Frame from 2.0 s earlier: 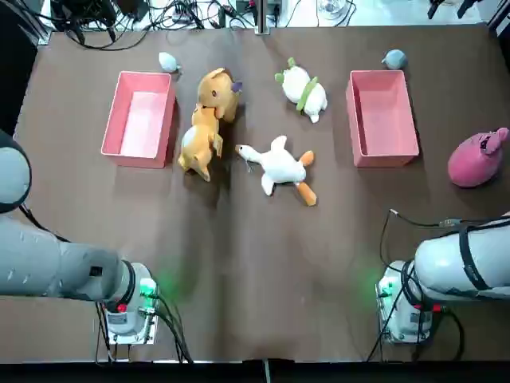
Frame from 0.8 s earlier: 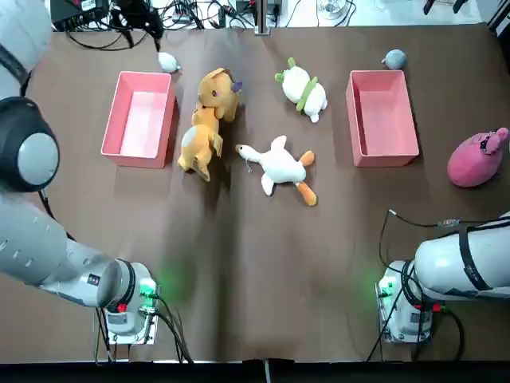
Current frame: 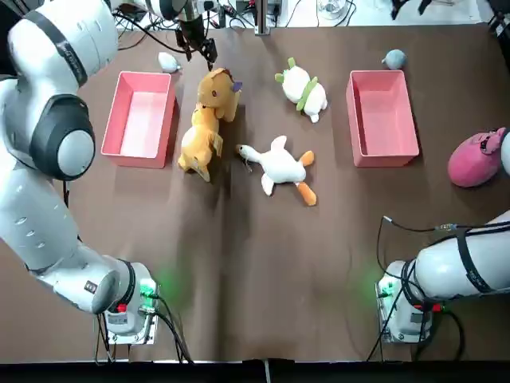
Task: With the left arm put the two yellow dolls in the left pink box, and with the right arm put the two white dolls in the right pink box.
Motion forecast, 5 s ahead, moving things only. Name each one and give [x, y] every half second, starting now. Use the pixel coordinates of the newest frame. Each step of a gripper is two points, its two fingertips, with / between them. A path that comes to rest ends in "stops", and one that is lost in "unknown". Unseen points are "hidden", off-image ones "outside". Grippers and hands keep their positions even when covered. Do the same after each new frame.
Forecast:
yellow plush animal with purple tag: [219, 94] [219, 94] [219, 94] [213, 90] [171, 68] [135, 89] [131, 110] [134, 124] stops
white plush doll with green scarf: [304, 90] [304, 90] [304, 90] [304, 90] [304, 90] [304, 90] [306, 84] [318, 73] [346, 60] [377, 57] [391, 69]
left gripper: [189, 61]/[211, 69] [200, 65]/[220, 75] [211, 75]/[229, 85] [212, 70]/[218, 75] [170, 41]/[175, 44] [126, 63]/[133, 64] [119, 74]/[131, 76] [132, 75]/[153, 78] [177, 92]/[198, 97] [188, 106]/[208, 109] [194, 114]/[211, 117]
right gripper: [393, 19]/[421, 14] [354, 52]/[377, 43] [320, 71]/[339, 61] [298, 82]/[315, 72] [297, 89]/[313, 81] [302, 85]/[308, 82] [306, 78]/[310, 76] [318, 65]/[323, 62] [345, 48]/[350, 45] [376, 45]/[381, 43] [391, 57]/[396, 55]

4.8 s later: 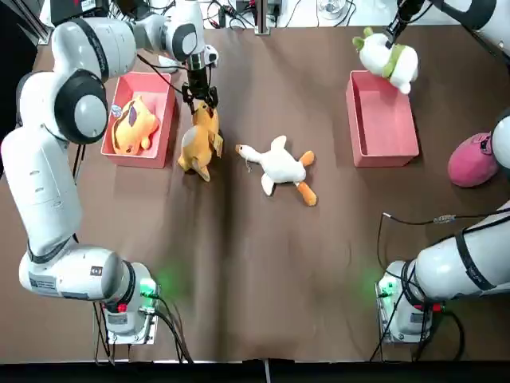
yellow plush animal with white patch: [200, 141] [198, 141] [175, 120] [146, 102] [133, 118] [140, 120] [141, 119] stops
white plush doll with green scarf: [387, 60] [397, 83] [393, 108] [390, 128] [389, 131] [390, 132] [390, 132] hidden hidden [390, 132] [390, 132]
white plush goose with orange feet: [280, 167] [280, 167] [280, 167] [280, 167] [280, 167] [280, 167] [280, 167] [280, 167] [280, 167] [282, 164] [290, 154]
left gripper: [193, 114]/[212, 117] [195, 112]/[208, 116] [172, 86]/[183, 89] [144, 64]/[154, 66] [132, 84]/[142, 86] [143, 91]/[155, 94] [138, 93]/[156, 97] [122, 70]/[145, 73] [106, 48]/[133, 52] [89, 36]/[122, 37] [90, 35]/[123, 34]
right gripper: [387, 47]/[392, 45] [396, 72]/[401, 70] [390, 98]/[395, 96] [385, 120]/[390, 117] [382, 120]/[394, 109] [375, 105]/[390, 89] [314, 127]/[331, 110] [291, 155]/[309, 138] [272, 180]/[289, 164] [278, 170]/[284, 164] [285, 152]/[291, 148]

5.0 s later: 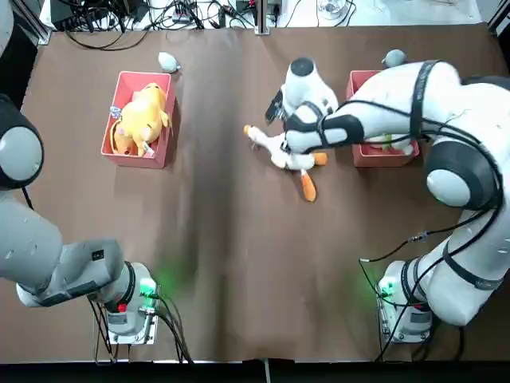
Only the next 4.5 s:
white plush goose with orange feet: [290, 154] [327, 106] [377, 87] [390, 102] [384, 110] [384, 105] [384, 99] [384, 94] stops
left gripper: [90, 35]/[123, 34] [80, 30]/[114, 29] [75, 41]/[108, 38] stops
right gripper: [285, 152]/[291, 148] [324, 103]/[330, 100] [376, 83]/[381, 80] [389, 98]/[394, 95] [379, 107]/[385, 103] [382, 87]/[394, 80] [388, 62]/[406, 53] [399, 39]/[424, 28] [420, 32]/[449, 24] [426, 27]/[456, 22]

